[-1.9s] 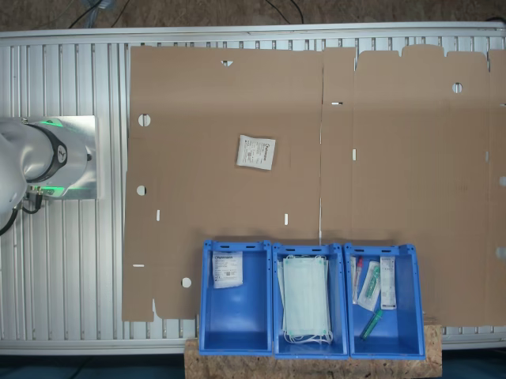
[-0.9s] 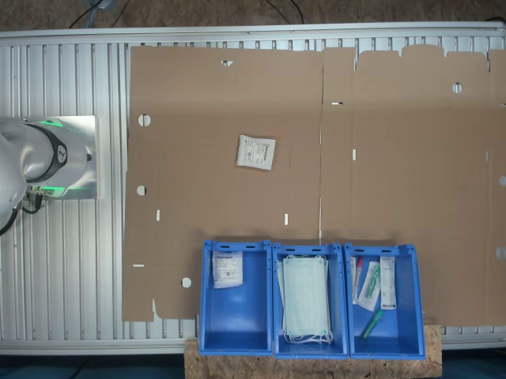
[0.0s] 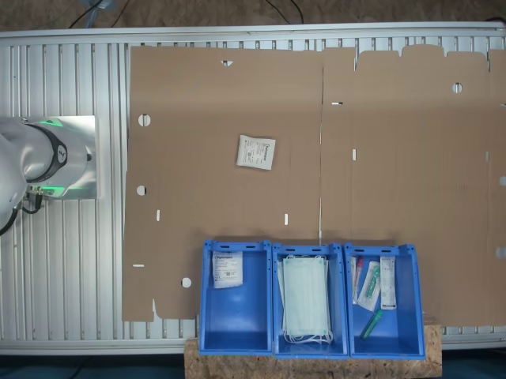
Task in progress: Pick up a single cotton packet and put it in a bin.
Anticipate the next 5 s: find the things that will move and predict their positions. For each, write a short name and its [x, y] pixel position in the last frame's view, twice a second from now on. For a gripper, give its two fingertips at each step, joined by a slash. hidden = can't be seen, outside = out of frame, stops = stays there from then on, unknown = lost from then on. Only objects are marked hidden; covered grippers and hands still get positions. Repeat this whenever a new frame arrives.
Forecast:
gripper: outside outside outside outside outside [219, 6]/[190, 34] [220, 38]/[191, 63] [229, 55]/[199, 79] [236, 73]/[208, 94] [239, 94]/[212, 115] [258, 124]/[231, 146]

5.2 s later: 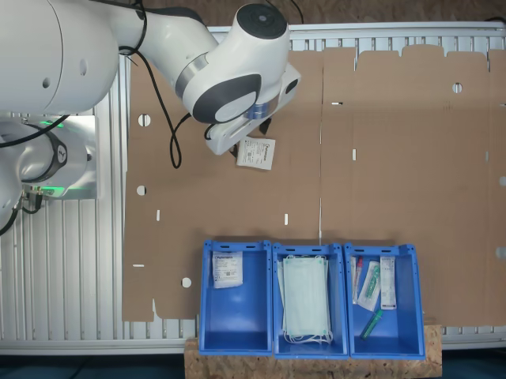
gripper: [263, 133]/[235, 155] [269, 140]/[243, 162] [276, 133]/[252, 155] [277, 130]/[253, 153] [278, 129]/[254, 152] [277, 133]/[253, 155] [275, 142]/[252, 163] [266, 139]/[243, 161] stops

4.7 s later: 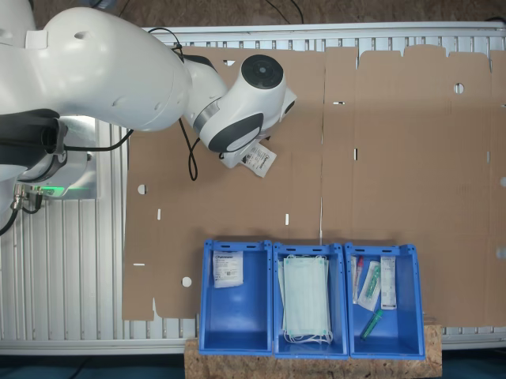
gripper: [267, 139]/[245, 161] [269, 140]/[246, 162] [270, 141]/[247, 163] [270, 141]/[248, 163] [270, 141]/[248, 163] [270, 141]/[248, 163] [270, 141]/[248, 163] [271, 141]/[249, 163] [266, 151]/[254, 162] [262, 156]/[259, 159] [254, 160]/[251, 163]

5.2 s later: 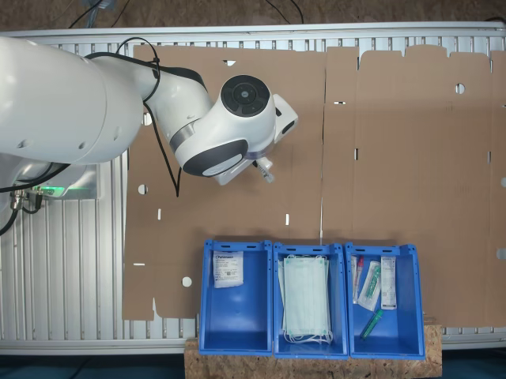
white cotton packet: [261, 166] [258, 210] [256, 255] [251, 288] hidden hidden hidden hidden hidden hidden hidden
gripper: [259, 161]/[256, 164] [270, 182]/[266, 185] [272, 234]/[267, 235] [253, 273]/[248, 273] [247, 286]/[242, 286] [246, 288]/[240, 288] [246, 288]/[240, 288] [246, 288]/[240, 288] [246, 288]/[240, 288] [251, 288]/[235, 288] [260, 288]/[226, 289]

